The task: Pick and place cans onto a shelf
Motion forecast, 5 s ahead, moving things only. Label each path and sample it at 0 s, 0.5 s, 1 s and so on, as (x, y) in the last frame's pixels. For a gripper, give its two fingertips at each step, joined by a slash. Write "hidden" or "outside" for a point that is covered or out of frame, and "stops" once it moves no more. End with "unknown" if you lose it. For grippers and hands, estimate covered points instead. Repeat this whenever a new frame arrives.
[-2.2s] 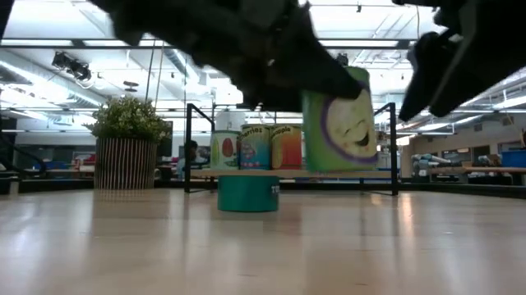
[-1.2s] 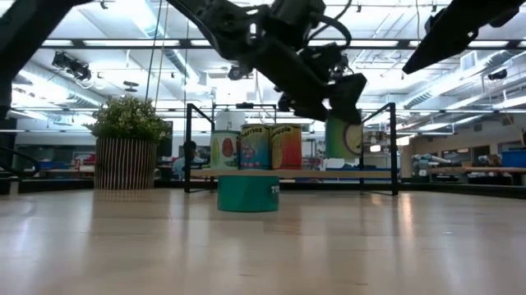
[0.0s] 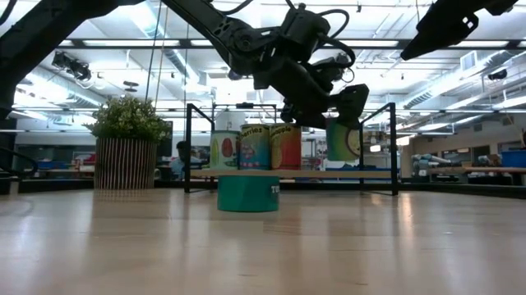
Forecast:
green can with smiley face: (343, 138) (352, 126) (371, 139) (374, 156) (373, 169) (373, 169) (373, 169) (371, 167) (367, 164) (321, 122) (321, 133)
robot's left gripper: (332, 129)/(359, 127) (336, 116)/(363, 118) (370, 121)/(399, 127) (371, 149)/(398, 151) (365, 152)/(399, 152) (347, 102)/(366, 90) (315, 119)/(330, 125) (259, 105)/(259, 104) (220, 64)/(210, 34) (226, 48)/(224, 25) (228, 62)/(226, 46)
robot's right gripper: (418, 34)/(402, 59) (419, 34)/(403, 59) (452, 13)/(423, 50) (442, 17)/(418, 52) (441, 16)/(418, 51) (438, 27)/(415, 56) (385, 100)/(368, 106) (363, 137)/(349, 134) (375, 168)/(362, 162) (312, 119)/(316, 119) (311, 121)/(317, 122)

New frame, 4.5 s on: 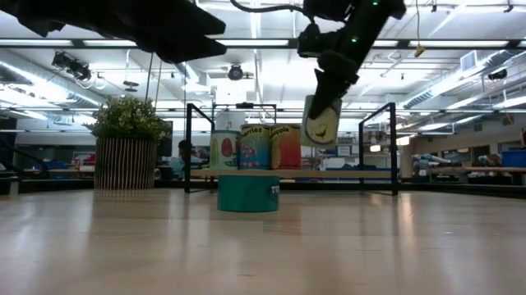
green can with smiley face: (321, 122) (321, 133) (321, 143) (319, 148) stops
short teal tuna can: (248, 193) (248, 193) (248, 193) (248, 193) (248, 193) (248, 193) (248, 193) (248, 193) (256, 192) (293, 186) (344, 141)
robot's left gripper: (226, 48)/(224, 25) (228, 62)/(226, 46) (180, 56)/(171, 34) (150, 46)/(137, 19) (144, 53)/(135, 28) (143, 48)/(135, 24) (135, 14)/outside stops
robot's right gripper: (312, 119)/(316, 119) (311, 121)/(317, 122) (311, 140)/(317, 139) (309, 149)/(315, 148) (305, 147)/(311, 145) (289, 110)/(296, 113) (237, 94)/(250, 112) (221, 153)/(223, 154) (253, 189)/(242, 182) (298, 185)/(288, 177) (343, 142)/(339, 138)

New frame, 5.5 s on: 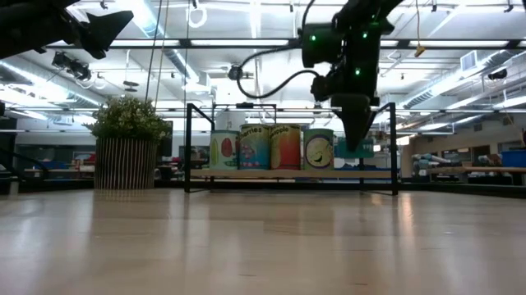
short teal tuna can: (355, 147) (352, 151) (353, 162) stops
robot's left gripper: (134, 15)/outside (135, 15)/outside (135, 15)/outside (135, 15)/outside (136, 24)/outside (138, 58)/(143, 33) (143, 61)/(143, 37) (142, 45)/(135, 21) (142, 43)/(124, 13) (144, 58)/(126, 29) (144, 58)/(126, 29)
robot's right gripper: (351, 150)/(358, 146) (348, 153)/(355, 149) (348, 151)/(356, 146) (335, 97)/(345, 98) (343, 49)/(347, 66) (368, 20)/(361, 44) (393, 43)/(384, 67) (398, 62)/(390, 83) (402, 56)/(391, 82) stops

